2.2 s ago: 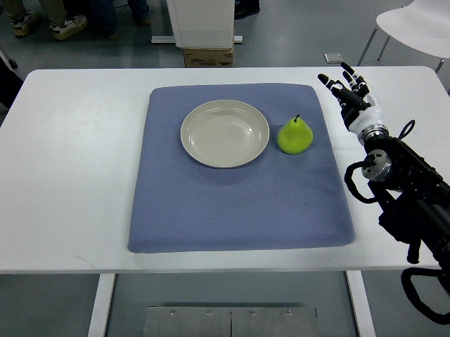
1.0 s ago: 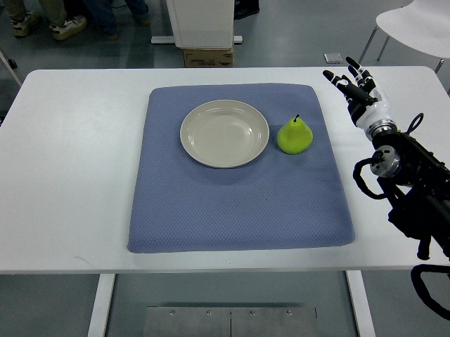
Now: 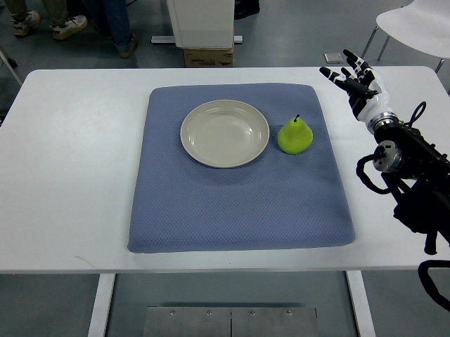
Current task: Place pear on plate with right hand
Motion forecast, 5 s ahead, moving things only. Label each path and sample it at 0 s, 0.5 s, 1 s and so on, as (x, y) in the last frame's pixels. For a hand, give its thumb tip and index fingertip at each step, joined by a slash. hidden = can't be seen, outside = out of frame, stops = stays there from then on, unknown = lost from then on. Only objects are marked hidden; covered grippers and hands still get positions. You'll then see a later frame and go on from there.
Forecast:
green pear: (295, 137) (295, 137) (295, 137) (295, 137) (295, 137) (293, 139) (289, 140) (288, 139) (288, 139) (286, 135) (280, 108)
black and white robot hand: (321, 69)/(345, 51) (313, 73)/(336, 51) (306, 76)/(327, 50) (301, 85)/(319, 51) (287, 106)/(302, 66) (277, 123)/(288, 82) (268, 138)/(276, 98) (268, 144)/(277, 105) (268, 152)/(278, 114) (268, 149)/(277, 116) (261, 121)/(270, 89)

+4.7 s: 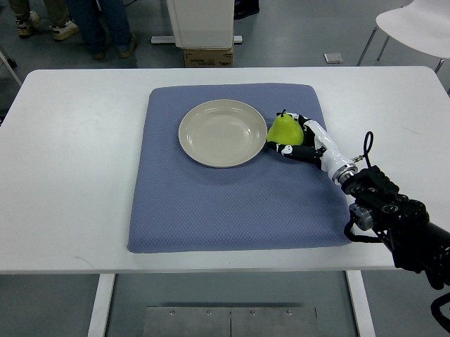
green pear: (285, 132) (275, 91) (269, 74) (260, 85) (248, 106) (236, 128) (236, 138) (238, 145) stops
black and white robot hand: (268, 144)/(277, 114) (257, 104)/(266, 71) (250, 89)/(260, 55) (242, 100)/(249, 66) (230, 122)/(235, 88) (219, 143)/(221, 109) (220, 148)/(221, 108) (224, 149)/(226, 106) (239, 145)/(241, 102) (255, 140)/(256, 98) (284, 102)/(299, 69)

